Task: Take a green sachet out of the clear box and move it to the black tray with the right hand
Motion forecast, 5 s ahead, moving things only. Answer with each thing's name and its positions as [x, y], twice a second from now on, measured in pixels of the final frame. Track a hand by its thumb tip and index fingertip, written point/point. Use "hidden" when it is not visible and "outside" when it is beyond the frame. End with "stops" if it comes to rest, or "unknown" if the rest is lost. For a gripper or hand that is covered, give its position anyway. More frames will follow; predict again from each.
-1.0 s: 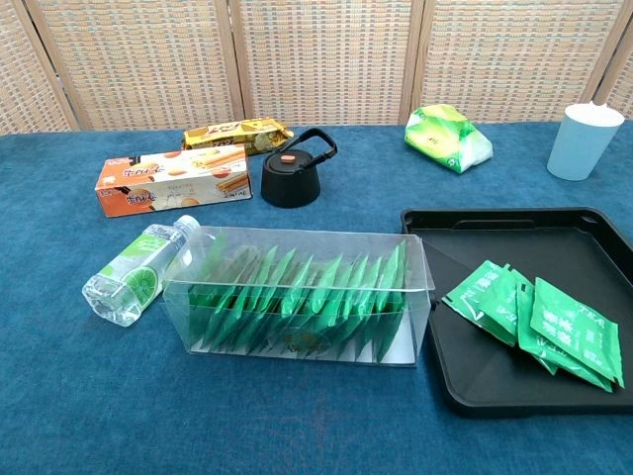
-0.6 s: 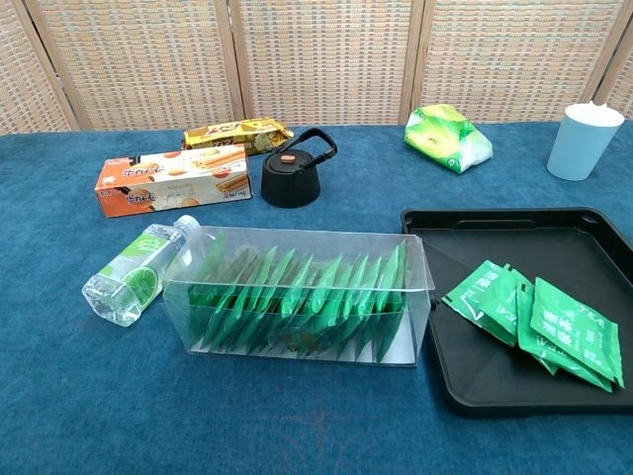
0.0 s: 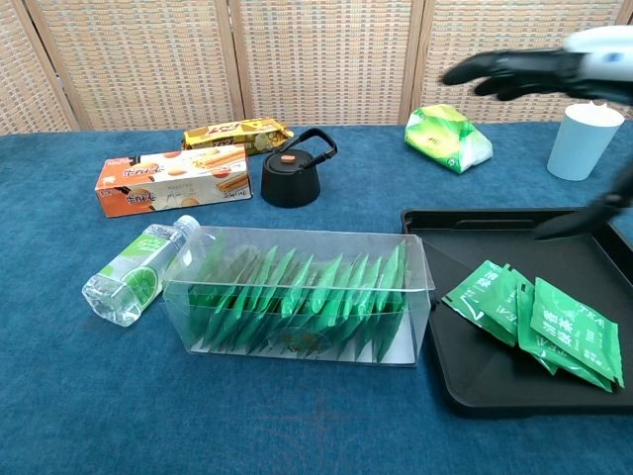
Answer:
clear hinged box lid: [303, 258] [303, 258] [303, 258] [301, 238] [301, 202] [301, 187] [302, 195] stops
green tea sachet: [389, 301] [389, 301] [389, 301] [384, 294] stops
green tea sachet: [396, 305] [396, 305] [396, 305] [390, 298] stops
right robot hand: [535, 234]/[443, 80] [399, 282]/[308, 159] [349, 308]/[274, 192] [330, 270]/[282, 210] [332, 199]/[302, 172] [364, 168]/[343, 157] [377, 168]/[343, 98] [379, 216]/[321, 137] [386, 263]/[330, 212] [400, 277]/[348, 233] [404, 276]/[359, 244]

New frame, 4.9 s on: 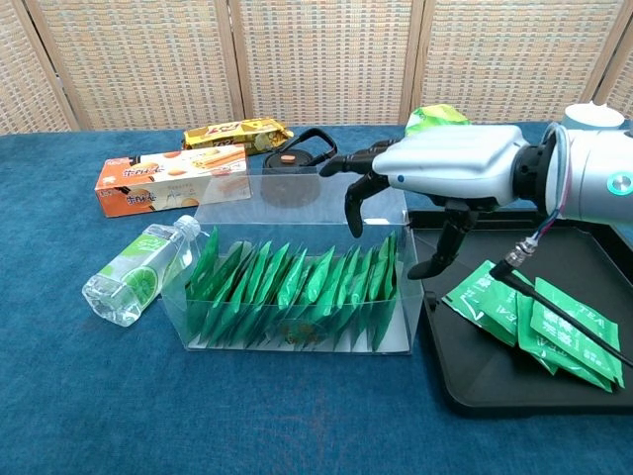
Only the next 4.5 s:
green tea sachet: [355, 296] [355, 296] [355, 296] [356, 294] [354, 288] [352, 265] [359, 196] [414, 162] [502, 215] [443, 248]
green tea sachet: [371, 292] [370, 292] [368, 292] [371, 290] [369, 286] [367, 263] [375, 196] [429, 162] [529, 220] [512, 271]
green tea sachet: [382, 291] [378, 291] [375, 292] [379, 289] [377, 285] [376, 262] [386, 196] [441, 163] [540, 219] [530, 262]
green tea sachet: [388, 295] [384, 295] [381, 295] [387, 291] [386, 286] [384, 264] [397, 198] [453, 163] [557, 219] [564, 263]
pile of green tea sachets: [537, 324] [537, 324] [537, 324] [537, 324] [537, 324] [537, 324] [537, 324] [537, 324] [540, 326] [554, 335]
right robot hand: [408, 275]/[357, 236] [391, 280]/[364, 267] [384, 282]/[363, 270] [383, 274]/[378, 268] [382, 271]/[379, 263] [378, 249]/[375, 241] [398, 178]/[397, 169] [462, 141]/[461, 132] [571, 193]/[552, 166] [617, 208]/[517, 102]

